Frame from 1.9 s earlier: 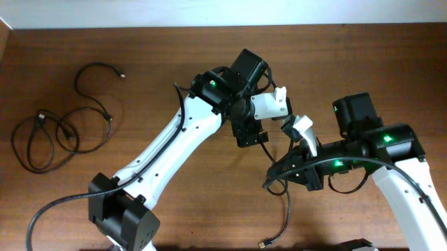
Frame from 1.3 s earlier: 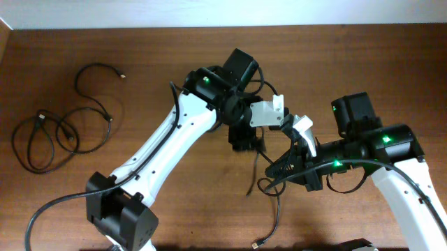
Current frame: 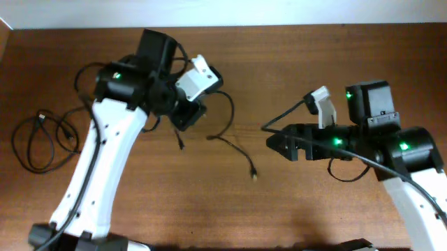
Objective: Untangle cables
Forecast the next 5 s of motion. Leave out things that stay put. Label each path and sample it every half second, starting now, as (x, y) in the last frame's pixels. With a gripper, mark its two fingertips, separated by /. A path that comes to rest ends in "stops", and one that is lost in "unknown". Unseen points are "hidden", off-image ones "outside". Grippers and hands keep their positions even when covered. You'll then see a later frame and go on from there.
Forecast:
black USB cable: (208, 130) (168, 127) (116, 146) (86, 161) (112, 178) (142, 187) stops
robot's left gripper: (207, 113)/(207, 113) (173, 110)/(173, 110) (97, 139)/(97, 139) (46, 163)/(46, 163) (73, 184)/(80, 171) (90, 160)/(119, 136) (187, 167)/(217, 179) (184, 204)/(215, 213) (154, 187)/(185, 175) (105, 149)/(135, 130) (120, 139)/(161, 139)
robot's right gripper: (268, 142)/(293, 141) (327, 150)/(367, 156) (329, 157)/(371, 164) (331, 156)/(372, 163) (331, 156)/(373, 164) (331, 156)/(372, 163) (331, 155)/(372, 162) (331, 154)/(372, 161) (331, 156)/(373, 163) (326, 150)/(368, 158) (326, 150)/(368, 158)

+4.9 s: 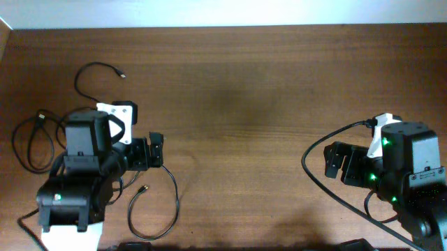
robot's left gripper: (121, 139)/(161, 138) (120, 140)/(161, 140) (120, 140)/(161, 140) (120, 140)/(161, 140) (120, 141)/(161, 141) (120, 141)/(161, 141) (120, 141)/(161, 141) (121, 141)/(161, 141) (121, 142)/(161, 142) (121, 142)/(161, 142) (122, 152)/(162, 154)
robot's right gripper: (326, 150)/(368, 158) (314, 139)/(353, 146) (318, 138)/(359, 146) (309, 141)/(349, 148) (329, 98)/(371, 100) (322, 125)/(362, 115) (327, 137)/(365, 131) (319, 150)/(356, 149) (316, 152)/(353, 149) stops

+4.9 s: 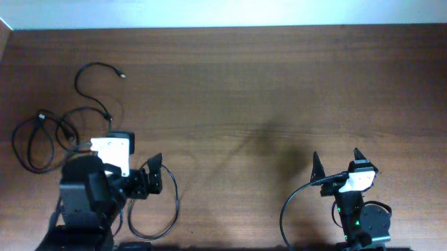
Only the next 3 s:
robot's left gripper: (118, 154)/(159, 155) (125, 136)/(166, 145) (138, 150)/(174, 157) stops

